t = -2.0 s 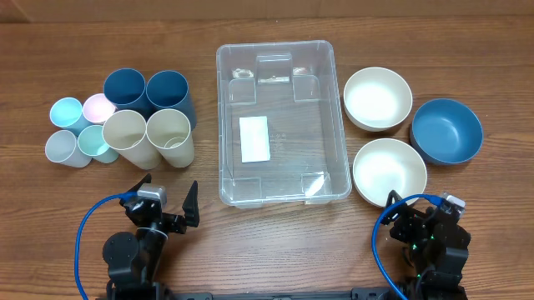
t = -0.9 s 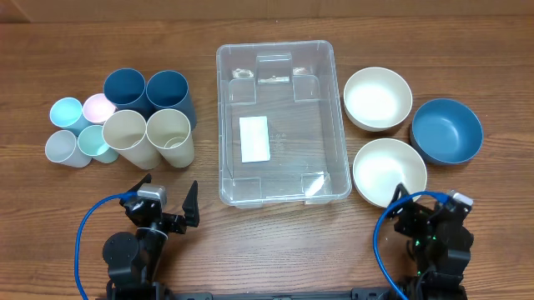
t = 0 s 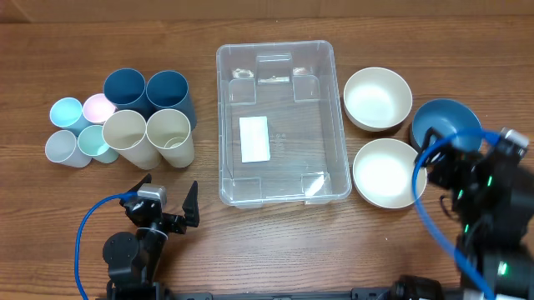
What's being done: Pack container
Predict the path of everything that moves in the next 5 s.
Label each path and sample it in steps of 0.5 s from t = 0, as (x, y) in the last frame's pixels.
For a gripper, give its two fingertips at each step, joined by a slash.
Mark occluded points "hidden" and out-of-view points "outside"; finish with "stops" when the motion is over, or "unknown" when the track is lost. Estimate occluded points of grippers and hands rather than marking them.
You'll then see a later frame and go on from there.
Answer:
blue bowl: (446, 132) (446, 132) (446, 132) (448, 134) (424, 48) (275, 92) (270, 103) stops
cream bowl: (390, 173) (390, 173) (390, 173) (390, 173) (390, 173) (390, 173) (390, 173) (390, 173) (391, 173) (401, 160) (424, 126)
robot's right gripper: (433, 128)/(474, 151) (461, 136)/(484, 170) (460, 146)/(474, 171) (465, 162)/(465, 162) (439, 72)/(439, 72) (310, 92)/(310, 92) (299, 90)/(312, 90) (415, 89)/(440, 101) (440, 165)/(456, 189) (418, 200)/(420, 203) (444, 156)/(444, 156)

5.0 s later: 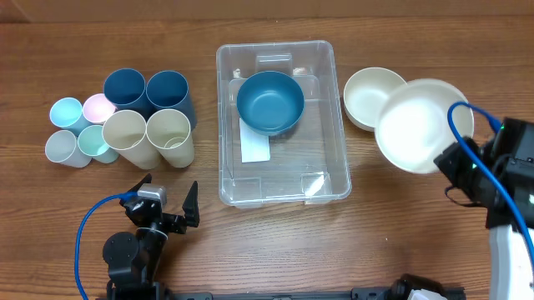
blue bowl: (270, 103) (270, 103) (270, 103) (270, 102) (271, 97) (272, 92) stops
cream bowl: (424, 126) (313, 91) (268, 96) (270, 97) (271, 92) (272, 87) stops
cream bowl: (377, 99) (377, 99) (377, 99) (377, 99) (377, 99) (377, 99) (377, 99) (380, 98) (335, 93) (266, 86) (268, 84)
robot's right gripper: (444, 156)/(444, 156) (316, 90)/(316, 90) (290, 92)/(304, 92) (281, 124)/(283, 124) (272, 126)/(273, 126) (282, 98)/(288, 97) (413, 99)/(432, 114) (401, 122)/(401, 122) (375, 62)/(375, 62) (299, 86)/(301, 86) (324, 62)/(350, 62)

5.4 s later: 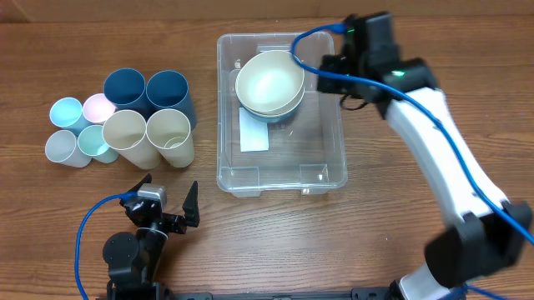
robot's left gripper: (152, 176)/(194, 182) (152, 176)/(194, 182) (152, 176)/(194, 182) (152, 176)/(194, 182) (152, 176)/(194, 182) (155, 175)/(195, 180) (79, 175)/(135, 161) (70, 125)/(128, 111) outside/(23, 132) (8, 154)/(30, 119) (51, 166)/(66, 142)
robot's right gripper: (321, 76)/(321, 76) (304, 91)/(304, 91) (298, 92)/(298, 92) (304, 92)/(304, 92) (477, 62)/(492, 81) (480, 59)/(505, 100) stops

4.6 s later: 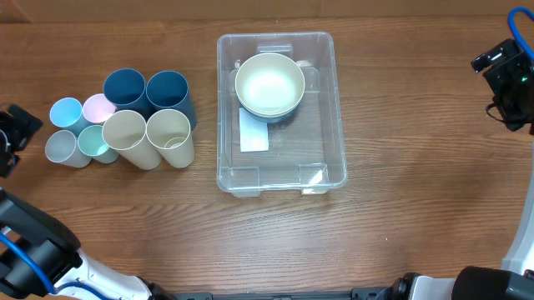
small grey cup: (67, 149) (67, 149) (67, 149) (69, 149) (62, 143) (27, 105) (262, 100) (310, 126) stops
robot's left gripper: (19, 156)/(40, 123) (50, 168)/(64, 146) (39, 174)/(54, 155) (54, 169)/(64, 157) (62, 168)/(62, 168) (13, 122)/(13, 122) (244, 90)/(244, 90) (298, 117)/(299, 117) (292, 113)/(300, 117) (150, 67)/(185, 65) (19, 153)/(40, 126)

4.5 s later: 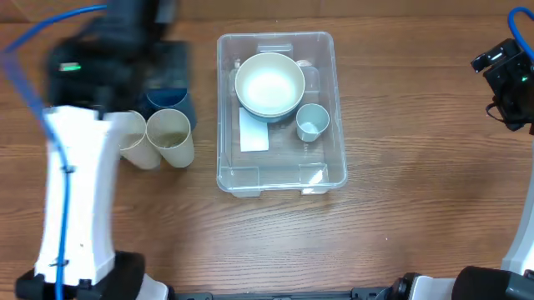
small light blue cup: hidden hidden (71, 117) (72, 118) (68, 123) (142, 52) (320, 112) (315, 116) (312, 120) stops
robot's left gripper: (150, 67)/(185, 65) (19, 153)/(40, 126) (50, 129)/(70, 109) (50, 139)/(67, 122) (61, 134)/(61, 134) (68, 36)/(68, 36) (310, 98)/(310, 98) (307, 100)/(307, 100) (229, 65)/(251, 74) (42, 114)/(62, 100) (67, 129)/(84, 117)

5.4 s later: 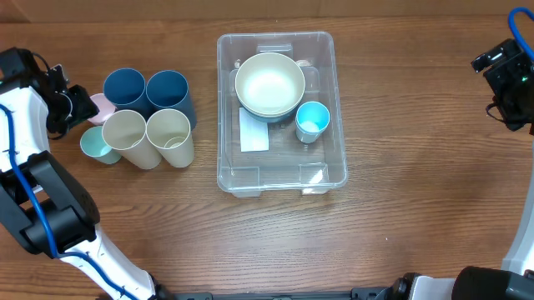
small pink cup: (102, 112) (93, 116) (111, 92) (188, 67) (293, 104) (314, 113) stops
small mint green cup: (100, 145) (99, 147) (98, 147) (97, 146) (97, 146) (97, 146) (97, 146) (97, 146) (97, 149) (79, 142) (133, 95)
robot's left gripper: (81, 118)/(97, 109) (92, 117)/(93, 117) (43, 101)/(43, 101) (226, 63)/(227, 63) (304, 96)/(304, 96) (249, 73)/(289, 98) (54, 94)/(90, 79) (41, 178)/(68, 146) (80, 172)/(95, 155) (88, 173)/(88, 173) (103, 91)/(103, 91)

